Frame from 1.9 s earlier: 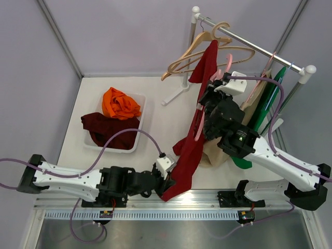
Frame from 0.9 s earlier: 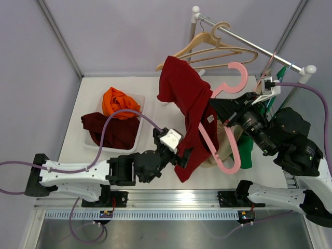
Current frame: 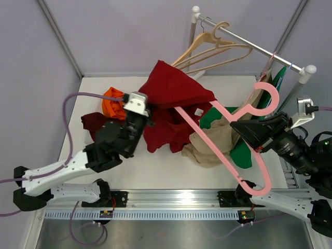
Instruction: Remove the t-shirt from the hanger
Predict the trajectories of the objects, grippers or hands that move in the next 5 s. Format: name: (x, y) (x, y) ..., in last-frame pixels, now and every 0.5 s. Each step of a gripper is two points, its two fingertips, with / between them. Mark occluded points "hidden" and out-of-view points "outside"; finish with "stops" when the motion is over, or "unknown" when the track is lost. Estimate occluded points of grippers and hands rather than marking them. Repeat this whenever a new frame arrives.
red t-shirt: (173, 105) (84, 86) (100, 88) (116, 117) (115, 119) (116, 123) stops
thick pink plastic hanger: (228, 127) (231, 136) (224, 136) (218, 124) (224, 109) (223, 92) (224, 75) (227, 67) stops
wooden hanger with metal hook: (198, 50) (197, 52) (198, 54) (198, 55) (200, 56) (200, 57) (198, 56) stops
robot's left gripper: (152, 95)/(152, 95) (72, 40)/(72, 40) (84, 49)/(84, 49) (105, 104)/(105, 104) (96, 122)/(113, 115) (100, 124)/(118, 123) (114, 130)/(131, 137) (119, 135)/(134, 145) (120, 136)/(135, 145) (119, 131)/(135, 141) (128, 128)/(140, 138)
robot's right gripper: (230, 120)/(230, 120) (235, 129)/(235, 129) (224, 127)/(225, 127) (217, 112)/(217, 112) (224, 93)/(225, 94) (229, 79)/(229, 79) (224, 61)/(225, 61) (233, 55)/(233, 55) (231, 56)/(231, 57) (222, 60)/(239, 67) (246, 82)/(256, 87)

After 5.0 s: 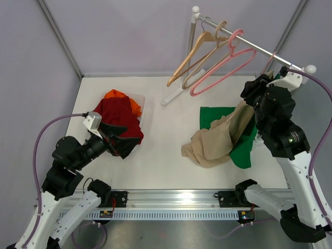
beige t-shirt: (224, 133) (224, 133) (223, 132) (225, 127) (226, 129) (227, 127) (219, 129) (209, 111) (209, 97) (195, 101) (154, 98)
thin pink wire hanger: (258, 87) (258, 87) (258, 85) (258, 82) (252, 90) (250, 88) (248, 90) (241, 95) (250, 107) (253, 119) (247, 142)
robot's left gripper: (128, 128)/(140, 138) (158, 144)/(170, 155) (173, 149)/(187, 162) (187, 139)/(201, 155) (206, 145)/(220, 164) (222, 154)/(222, 154) (189, 166)/(189, 166) (182, 164)/(183, 165) (193, 124)/(212, 138) (199, 104)/(200, 104) (125, 75)/(125, 76)
robot's right gripper: (246, 82)/(256, 87) (249, 89)/(254, 92) (250, 90)/(250, 90) (250, 84)/(250, 84) (243, 98)/(243, 98) (243, 94)/(243, 94) (243, 89)/(243, 89) (240, 92)/(240, 92) (251, 118)/(251, 118) (259, 137)/(259, 137) (254, 164)/(254, 164)

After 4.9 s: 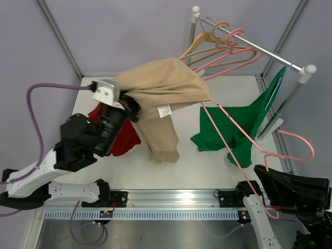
thick pink plastic hanger: (227, 63) (225, 64) (225, 64) (223, 65) (227, 64) (228, 64) (233, 61) (229, 65) stops
beige t-shirt: (160, 101) (128, 89) (121, 104) (122, 115) stops
thin pink wire hanger: (248, 143) (243, 142) (239, 127) (248, 110) (250, 92) (250, 76) (243, 71) (236, 71) (236, 71) (233, 70) (236, 72)
blue wire hanger: (274, 93) (274, 93) (274, 93) (274, 93) (276, 92) (277, 92) (280, 90) stops
wooden hanger with metal hook: (197, 51) (197, 50) (197, 50) (197, 50) (199, 49) (200, 50) (203, 52) (202, 54) stops
robot's left gripper: (141, 87)/(142, 88) (89, 38)/(89, 38) (112, 102)/(113, 102) (101, 130)/(117, 124) (94, 128)/(113, 122) (89, 129)/(109, 127) (90, 128)/(109, 134) (95, 129)/(114, 137) (98, 130)/(115, 140) (114, 128)/(126, 140) (131, 128)/(141, 138)
robot's right gripper: (259, 163)/(259, 163) (243, 152)/(243, 152) (241, 131)/(241, 131) (248, 108)/(248, 108) (251, 89)/(251, 89) (250, 71)/(250, 71) (242, 68)/(242, 68) (230, 71)/(236, 75) (235, 73)/(248, 83) (255, 89)/(260, 92) (276, 87)/(287, 95)

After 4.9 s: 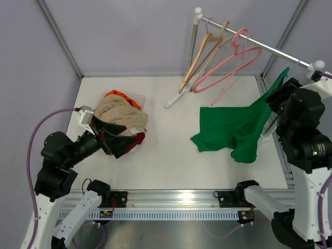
thin pink wire hanger: (236, 72) (235, 71) (236, 69) (237, 70) (235, 71) (231, 69) (227, 68) (227, 68) (228, 67) (230, 66) (229, 64)
green t-shirt: (239, 124) (239, 124) (239, 123) (241, 115) (238, 117) (229, 121) (223, 121) (223, 114) (223, 100) (220, 93) (201, 97)
blue wire hanger: (280, 90) (280, 90) (282, 89) (284, 81) (263, 85) (237, 91) (230, 90) (235, 91) (244, 94) (251, 98) (259, 116)
robot's left gripper: (127, 127)/(137, 137) (176, 159)/(189, 179) (180, 151)/(195, 170) (193, 146)/(207, 163) (206, 142)/(219, 160) (211, 148)/(223, 165) (223, 155)/(223, 155) (199, 169)/(199, 169) (191, 151)/(204, 165) (203, 102)/(224, 115) (197, 100)/(198, 100)
robot's right gripper: (274, 89)/(285, 96) (274, 95)/(279, 99) (270, 93)/(274, 96) (271, 86)/(271, 86) (267, 87)/(267, 87) (232, 96)/(232, 96) (220, 96)/(220, 96) (231, 90)/(231, 90) (233, 93)/(233, 93) (245, 106)/(245, 106) (261, 130)/(261, 130)

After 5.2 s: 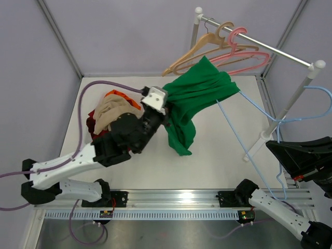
beige t-shirt: (121, 117) (120, 120) (120, 124) stops
green t-shirt: (193, 98) (133, 93) (113, 96) (121, 119) (118, 119) stops
blue wire hanger: (265, 127) (253, 132) (253, 129) (254, 119) (258, 103) (255, 88) (252, 76) (253, 74) (247, 78) stops
robot's left gripper: (173, 96)/(174, 96) (98, 52)/(99, 52) (97, 73)/(97, 73) (105, 113)/(109, 113) (95, 123)/(116, 120) (92, 119)/(112, 118) (103, 125)/(120, 134) (109, 129)/(124, 142) (117, 121)/(130, 135) (121, 116)/(134, 129) (123, 119)/(136, 130)
robot's right gripper: (267, 139)/(267, 139) (256, 138)/(256, 138) (258, 136)/(258, 136) (253, 118)/(253, 118) (255, 100)/(255, 100) (253, 86)/(253, 86) (250, 74)/(250, 74) (252, 71)/(252, 71) (245, 77)/(245, 77) (240, 79)/(251, 85) (250, 94)/(266, 102)

